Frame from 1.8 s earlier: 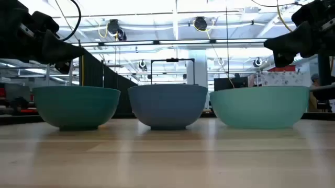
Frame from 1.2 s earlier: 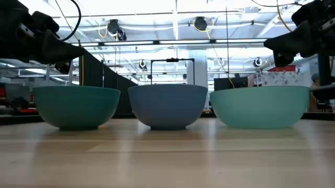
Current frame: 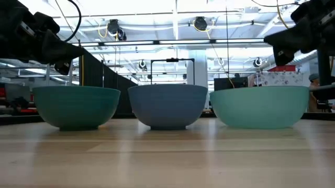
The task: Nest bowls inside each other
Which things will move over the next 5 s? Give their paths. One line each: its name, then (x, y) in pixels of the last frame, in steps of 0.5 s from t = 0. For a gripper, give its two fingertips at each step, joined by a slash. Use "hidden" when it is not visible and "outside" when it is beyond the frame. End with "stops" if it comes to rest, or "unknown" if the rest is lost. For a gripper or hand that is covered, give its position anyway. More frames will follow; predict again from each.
robot's left gripper: (83, 52)/(83, 52) (83, 52)/(83, 52) (83, 52)/(83, 52) (84, 46)/(84, 46) outside outside outside outside outside outside outside
robot's right gripper: (264, 37)/(264, 37) (263, 4)/(263, 4) outside outside outside outside outside outside (219, 14)/(219, 14) (220, 11)/(220, 11) (222, 7)/(222, 7)

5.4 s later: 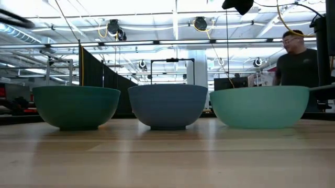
mint green translucent bowl: (260, 107) (260, 107) (260, 107) (260, 107) (260, 107) (260, 107) (260, 107) (260, 107) (260, 107) (260, 107) (250, 107)
pale pink translucent bowl: hidden hidden hidden hidden hidden (2, 1) hidden (201, 9) (238, 29) (250, 46) (247, 86)
robot's left gripper: outside outside outside outside outside outside outside (192, 5)/(192, 5) (221, 42)/(221, 42) (227, 59)/(227, 59) (228, 56)/(230, 54)
robot's right gripper: (223, 6)/(223, 6) (223, 7)/(223, 7) (229, 2)/(229, 2) outside (267, 1)/(267, 1) (301, 10)/(301, 10) outside outside outside outside outside

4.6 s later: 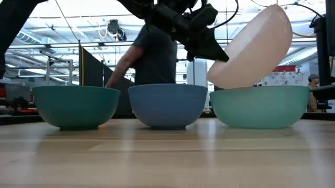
mint green translucent bowl: (260, 107) (248, 107) stops
pale pink translucent bowl: (251, 49) (246, 96) (246, 97) (246, 97) (247, 98) (247, 98) (247, 98) stops
robot's left gripper: (227, 59)/(227, 58) (229, 55)/(231, 52) (205, 31)/(207, 27) (131, 30)/(131, 28) (130, 30)/(130, 29) (120, 48)/(120, 47) (112, 69)/(113, 70) (113, 72)/(114, 72) (100, 87)/(102, 88) (93, 98)/(98, 100) (87, 110)/(91, 113)
robot's right gripper: outside outside (269, 5)/(269, 5) (237, 54)/(237, 54) (230, 82)/(230, 82) (227, 72)/(227, 72) (232, 83)/(232, 83) (235, 88)/(235, 88) (229, 69)/(229, 69) (232, 66)/(232, 66) (251, 61)/(251, 61)

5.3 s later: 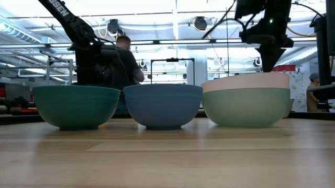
orange bowl: hidden (102, 83) (120, 50) (144, 16) (184, 7) (226, 28) (237, 51) (236, 62) (242, 81) (244, 91) (244, 92)
grey bowl: (270, 109) (270, 109) (270, 108) (264, 86) (253, 36) (247, 8) (242, 5) (241, 6) (240, 5) (240, 3) (244, 20)
robot's left gripper: (90, 113)/(90, 113) (104, 90)/(104, 90) (128, 41)/(128, 41) outside outside (221, 24)/(221, 24) (222, 63)/(222, 63) (224, 71)/(224, 71) (228, 67)/(224, 70) (197, 29)/(193, 30) (133, 23)/(130, 19)
robot's right gripper: (265, 74)/(266, 74) (258, 91)/(262, 89) (258, 110)/(261, 107) (254, 93)/(254, 93) (244, 9)/(244, 9) outside outside outside outside outside outside

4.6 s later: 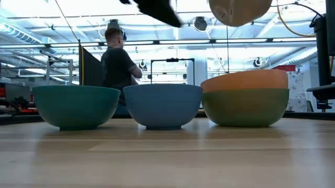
mint green translucent bowl: (245, 107) (245, 107) (245, 107) (250, 107) (254, 107) stops
pale pink translucent bowl: (244, 96) (244, 96) (244, 96) (249, 96) (253, 96) stops
orange bowl: (244, 92) (244, 92) (244, 92) (249, 92) (253, 92) stops
grey bowl: (240, 3) (245, 24) (249, 46) (252, 60) (253, 66) (252, 76) (252, 82) (252, 87) stops
blue bowl: (163, 106) (163, 106) (163, 106) (163, 106) (163, 106) (163, 106) (163, 106) (163, 106) (163, 106) (169, 104) (172, 75)
robot's left gripper: (181, 27)/(177, 26) (128, 24)/(125, 19) (120, 32)/(116, 28) (120, 32)/(116, 27) (118, 30)/(114, 25) (114, 29)/(109, 23) (103, 41)/(96, 37) (72, 32)/(58, 19) (72, 59)/(61, 55) (73, 62)/(60, 60) (64, 88)/(52, 92)
robot's right gripper: outside (239, 8)/(239, 8) (250, 41)/(250, 41) (252, 55)/(252, 55) (253, 48)/(252, 50) (232, 44)/(232, 45) (224, 40)/(224, 40) (199, 33)/(198, 34) (193, 86)/(185, 85) (184, 98)/(183, 97) (174, 70)/(174, 70)

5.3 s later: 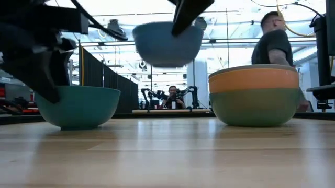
blue bowl: (168, 44) (211, 19) (249, 35) (245, 61) (247, 72) (250, 82) stops
dark teal bowl: (77, 107) (72, 107) (87, 72) (108, 11) (109, 10) (121, 3) (159, 0) (197, 4) (228, 25) (236, 38) (243, 51)
robot's left gripper: (66, 97)/(55, 103) (62, 108)/(60, 109) (76, 75)/(76, 75) (99, 6)/(99, 6) (98, 4)/(98, 4) outside outside outside (218, 32)/(218, 32) (228, 46)/(228, 46) (232, 43)/(228, 46)
robot's right gripper: (174, 34)/(174, 34) (220, 2)/(220, 2) (248, 29)/(248, 29) (237, 59)/(237, 59) (234, 62)/(235, 61) (233, 27)/(233, 28) outside outside stops

